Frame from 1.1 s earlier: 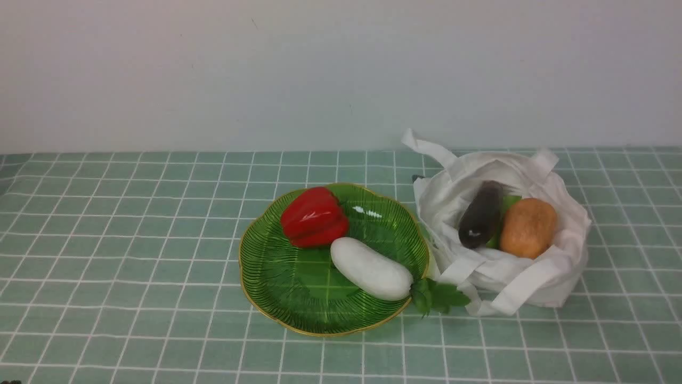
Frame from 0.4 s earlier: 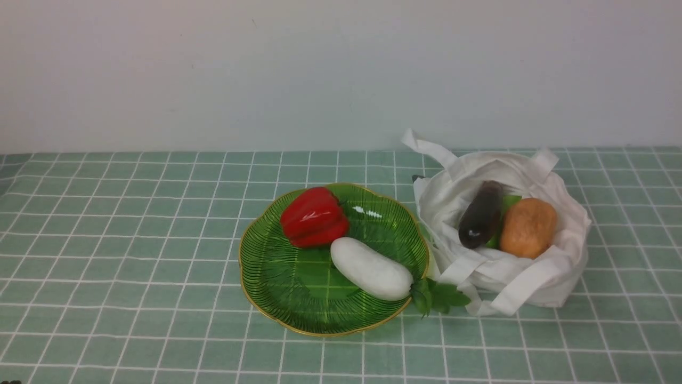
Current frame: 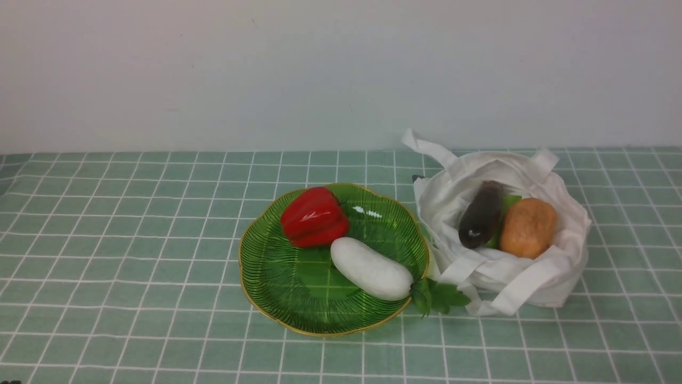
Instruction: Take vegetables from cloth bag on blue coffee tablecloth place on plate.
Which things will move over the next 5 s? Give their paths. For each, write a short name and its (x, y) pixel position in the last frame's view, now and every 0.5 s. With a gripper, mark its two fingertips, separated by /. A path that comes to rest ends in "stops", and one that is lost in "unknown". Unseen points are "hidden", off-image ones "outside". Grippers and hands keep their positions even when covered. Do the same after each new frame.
brown potato: (529, 227) (529, 227) (529, 227) (529, 227) (529, 227) (529, 227) (528, 228) (534, 210) (441, 212) (323, 226) (275, 264)
robot's right gripper: outside outside outside outside (639, 249)/(643, 250) (534, 211)/(571, 216) (515, 223)/(556, 229) (521, 213)/(557, 218) (485, 151)/(522, 151) (315, 225)/(352, 209) (306, 215)/(355, 188)

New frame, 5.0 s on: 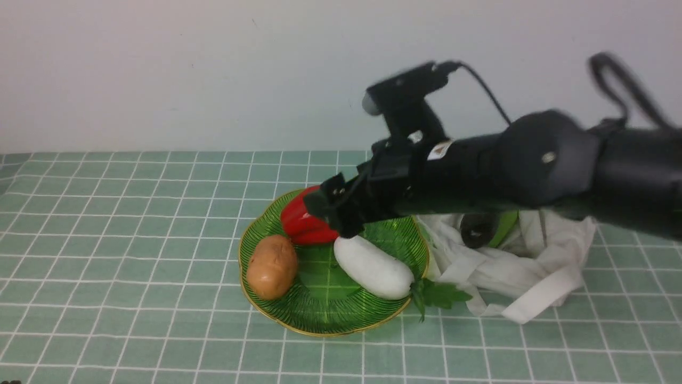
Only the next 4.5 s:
brown potato: (272, 267) (290, 270) (314, 267) stops
robot's right gripper: (310, 206)/(358, 178) (598, 140)/(608, 130) outside (669, 273)/(669, 273) (662, 293)/(662, 293) outside outside outside outside outside

